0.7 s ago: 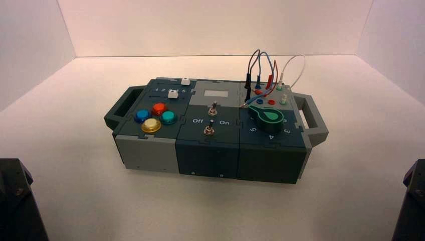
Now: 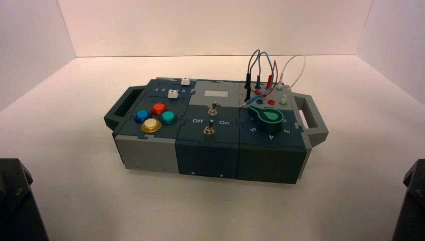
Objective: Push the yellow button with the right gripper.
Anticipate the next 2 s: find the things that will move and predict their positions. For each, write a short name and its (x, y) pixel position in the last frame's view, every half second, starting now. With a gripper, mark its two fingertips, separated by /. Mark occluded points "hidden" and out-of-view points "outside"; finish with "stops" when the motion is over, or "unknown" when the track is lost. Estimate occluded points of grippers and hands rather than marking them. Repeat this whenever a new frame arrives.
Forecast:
robot's left gripper: outside (93, 23)/(93, 23) (86, 46)/(86, 46) (79, 57)/(79, 57) (72, 42)/(72, 42)
robot's right gripper: outside (254, 43)/(254, 43) (191, 86)/(192, 86) (161, 112)/(161, 112) (146, 123)/(146, 123)

